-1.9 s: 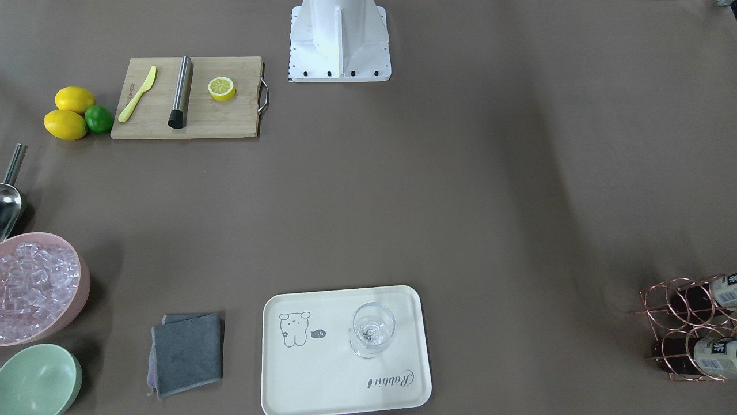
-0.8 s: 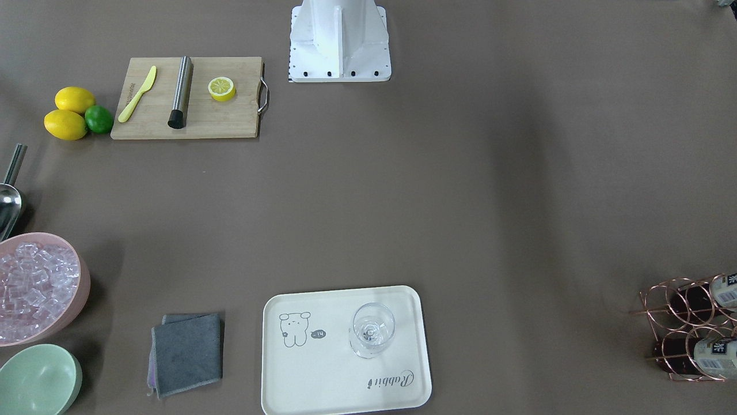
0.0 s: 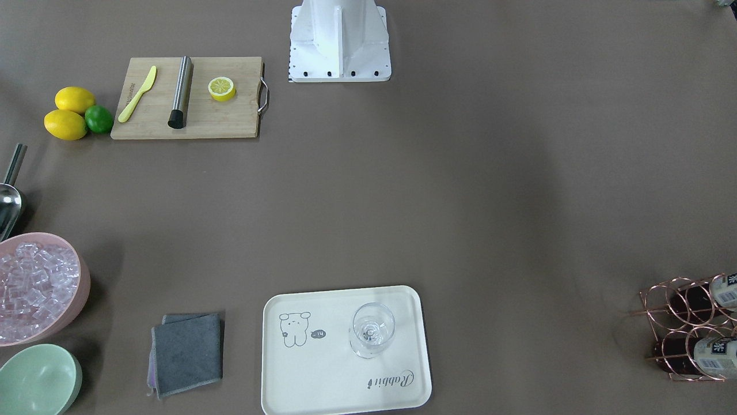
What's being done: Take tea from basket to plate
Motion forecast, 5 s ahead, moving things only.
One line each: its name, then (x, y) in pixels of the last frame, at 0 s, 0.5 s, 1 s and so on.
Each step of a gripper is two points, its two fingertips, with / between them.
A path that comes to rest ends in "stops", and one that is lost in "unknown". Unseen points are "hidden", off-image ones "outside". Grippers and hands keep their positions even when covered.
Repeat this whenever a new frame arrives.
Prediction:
copper wire basket: (712, 326) (712, 326) (712, 326) (712, 326) (712, 326) (711, 325) (707, 319) (703, 313) (675, 292) (637, 267) (576, 229)
tea bottle with white cap: (709, 356) (709, 356) (709, 356) (709, 356) (709, 356) (709, 356) (708, 357) (707, 357) (673, 335) (626, 305) (556, 263)
tea bottle with white cap: (719, 296) (719, 296) (719, 296) (719, 296) (719, 296) (718, 295) (715, 290) (712, 285) (681, 264) (639, 238) (577, 202)
tea bottle with white cap: hidden hidden hidden hidden hidden hidden hidden hidden hidden (692, 267) (642, 241)
robot's left gripper: outside outside outside outside outside outside outside outside outside outside/(724, 178) (635, 126)/(625, 113)

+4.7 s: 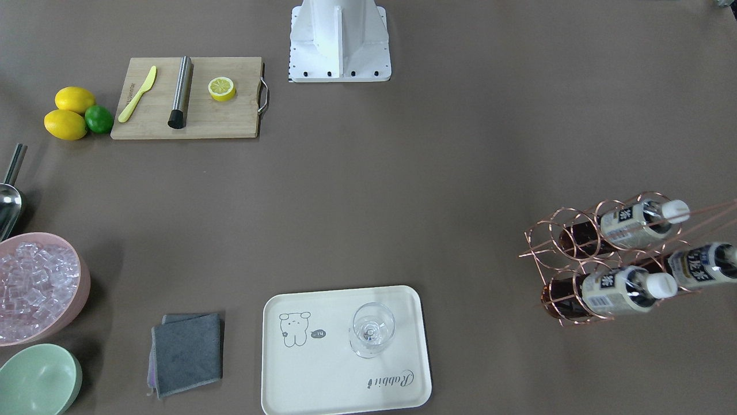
copper wire basket: (622, 256) (544, 210) (466, 164) (438, 159) (420, 161) (400, 154) (375, 135) (363, 125) stops
tea bottle with white cap: (607, 293) (520, 241) (433, 190) (403, 183) (383, 183) (361, 175) (338, 155) (326, 145) stops
tea bottle with white cap: (622, 227) (544, 184) (467, 141) (438, 137) (419, 139) (399, 133) (377, 114) (365, 104) (362, 102) stops
tea bottle with white cap: (692, 267) (607, 223) (522, 179) (493, 174) (474, 176) (451, 170) (425, 152) (411, 142) (408, 139) stops
robot's left gripper: (686, 154)/(675, 140) (600, 111)/(591, 98) (493, 102)/(488, 90) (443, 96)/(439, 84) (417, 87)/(413, 75) (403, 81)/(400, 69) (382, 80)/(380, 68) (378, 87)/(376, 75) (377, 87)/(375, 76) (373, 88)/(371, 76) (370, 86)/(368, 75)
robot's right gripper: outside outside outside outside outside outside outside outside (55, 181)/(1, 215) (189, 147)/(143, 161) (312, 123)/(270, 118)

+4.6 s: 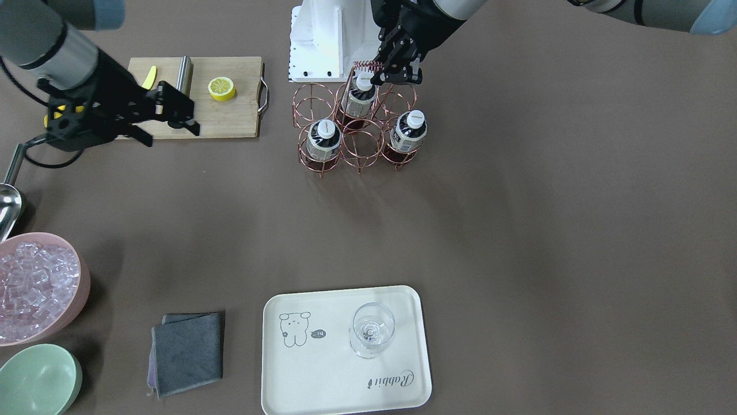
copper wire basket: (358, 122) (358, 122) (358, 121) (358, 121) (358, 121) (359, 123) (368, 134) (377, 145) (429, 174) (498, 209) (553, 240)
tea bottle with white cap: (322, 143) (322, 142) (322, 141) (319, 138) (313, 131) (306, 137) (298, 219) (290, 300) (293, 325) (300, 329) (303, 330)
tea bottle with white cap: (358, 100) (358, 99) (358, 99) (358, 98) (358, 99) (360, 101) (371, 112) (382, 123) (435, 149) (502, 180) (556, 210)
tea bottle with white cap: (405, 136) (405, 136) (404, 135) (404, 135) (405, 135) (408, 137) (422, 149) (436, 162) (497, 186) (575, 214) (630, 242)
robot's left gripper: (372, 88)/(370, 76) (370, 86)/(368, 75) (369, 85)/(367, 73) (368, 84)/(367, 73) (368, 84)/(367, 72) (369, 82)/(367, 71) (368, 80)/(366, 69) (400, 70)/(397, 57) (472, 71)/(467, 56) (616, 128)/(609, 112) (685, 183)/(677, 167)
robot's right gripper: (211, 143)/(167, 153) (322, 121)/(280, 115) (340, 127)/(299, 118) (336, 136)/(307, 129) (328, 131)/(311, 128) (298, 112)/(280, 109) (304, 169)/(283, 164) (300, 292)/(277, 289) (320, 329)/(296, 329) (322, 329)/(299, 331) (315, 326)/(293, 328)

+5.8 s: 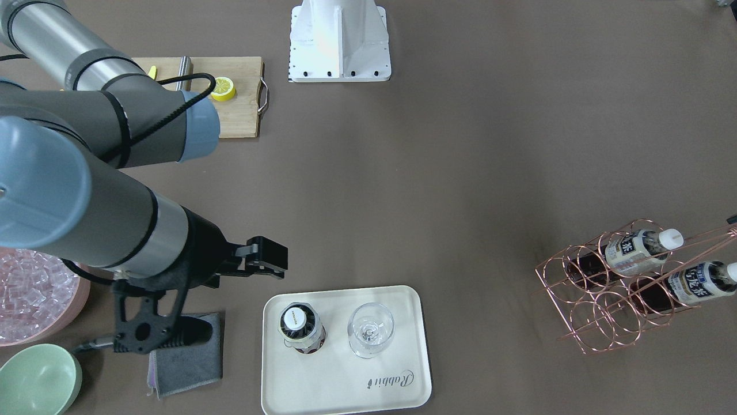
copper wire basket: (624, 285) (639, 280) (647, 283) (651, 286) (646, 292) (641, 298) stops
tea bottle with white cap: (624, 256) (642, 254) (651, 257) (655, 260) (646, 262) (637, 263) stops
tea bottle with white cap: (691, 285) (703, 292) (708, 298) (710, 302) (704, 304) (699, 305) stops
robot's left gripper: outside/(731, 224) outside outside outside outside outside outside outside outside outside outside
robot's right gripper: (293, 291)/(232, 302) (185, 236)/(124, 245) (47, 234)/outside outside outside outside outside stops

